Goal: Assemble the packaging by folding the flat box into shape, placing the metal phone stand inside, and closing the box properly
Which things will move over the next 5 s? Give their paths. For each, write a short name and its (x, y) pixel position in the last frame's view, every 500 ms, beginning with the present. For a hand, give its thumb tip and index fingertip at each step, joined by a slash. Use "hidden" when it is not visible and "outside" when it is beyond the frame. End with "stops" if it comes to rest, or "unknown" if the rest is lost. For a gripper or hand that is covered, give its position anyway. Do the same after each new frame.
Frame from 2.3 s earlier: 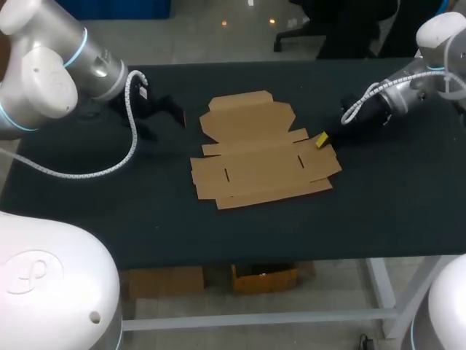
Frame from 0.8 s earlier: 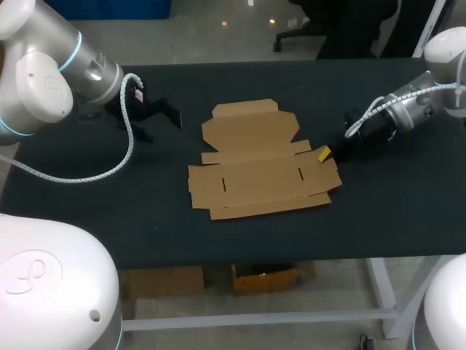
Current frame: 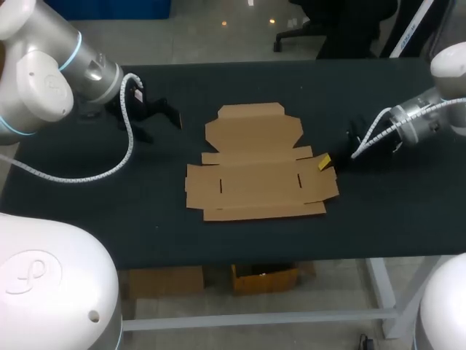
robot's right gripper: (326, 168) (327, 170) (327, 171) (327, 172) (327, 173) (328, 175) (341, 165) (354, 153) (360, 142) (355, 141) (356, 143)

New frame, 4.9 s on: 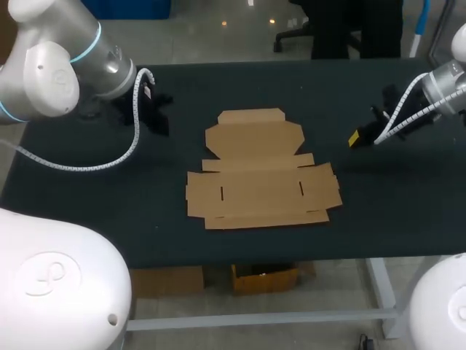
robot's left gripper: (164, 129) (164, 129) (165, 133) (169, 137) (175, 142) (179, 154) (183, 152) (185, 153) (190, 158) (192, 160) (195, 161)
robot's right gripper: (356, 143) (356, 143) (350, 146) (343, 148) (338, 151) (337, 152) (338, 153) (334, 153) (328, 155) (323, 157) (322, 158)

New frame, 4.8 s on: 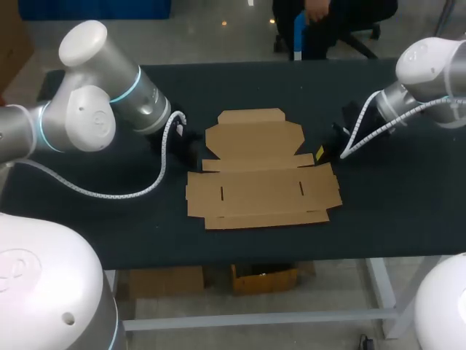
human hand: (307, 23)/(315, 21) outside outside outside outside outside outside outside (173, 4)/(168, 5) (187, 3)/(182, 5) (227, 2)/(222, 4)
robot's left gripper: (194, 161) (196, 162) (197, 166) (197, 166) (198, 166) (199, 166) (200, 165) (203, 163) (206, 162) (207, 162) (209, 161)
robot's right gripper: (323, 158) (321, 158) (318, 157) (317, 157) (317, 159) stops

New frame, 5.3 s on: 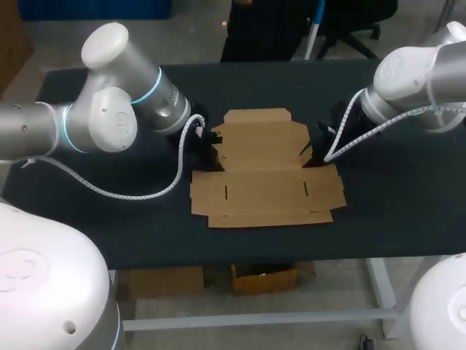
human hand: (251, 1)/(246, 4) (295, 11)/(289, 13) (359, 26)/(352, 28) (367, 38)/(360, 42) (371, 24)/(364, 28) (374, 7)/(368, 10) (376, 3)/(370, 5) outside outside outside outside
robot's left gripper: (213, 160) (218, 158) (220, 158) (226, 159) (228, 159) (233, 160) (235, 161) (235, 162) (234, 161) (225, 154) (216, 149)
robot's right gripper: (314, 158) (312, 157) (309, 157) (307, 157) (303, 158) (300, 159) (300, 161) (300, 162) (297, 160) (309, 155) (325, 153)

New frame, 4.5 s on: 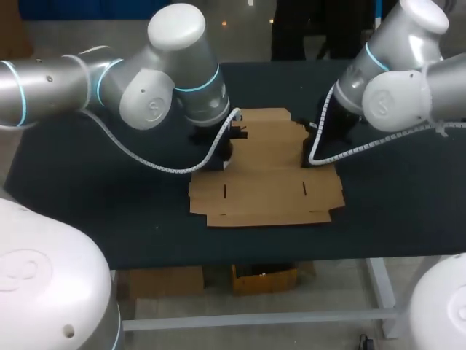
robot's left gripper: (225, 154) (216, 149) (211, 149) (203, 172) (201, 188) (199, 199) (197, 204) (192, 208) (187, 210) (187, 210) (190, 213)
robot's right gripper: (309, 155) (325, 153) (339, 152) (344, 167) (353, 186) (360, 199) (361, 208) (362, 210) (364, 210) (364, 210) (360, 209)

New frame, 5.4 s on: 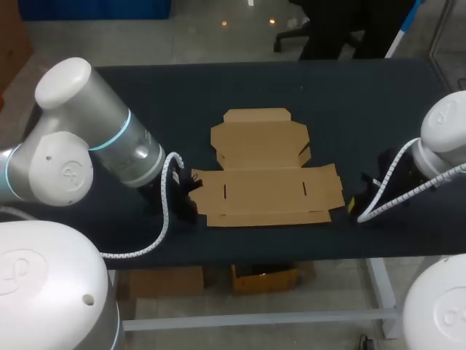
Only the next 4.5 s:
robot's left gripper: (192, 217) (193, 222) (193, 223) (196, 224) (198, 224) (199, 223) (200, 223) stops
robot's right gripper: (356, 210) (352, 214) (348, 216) (344, 218) (341, 219) (338, 219) stops

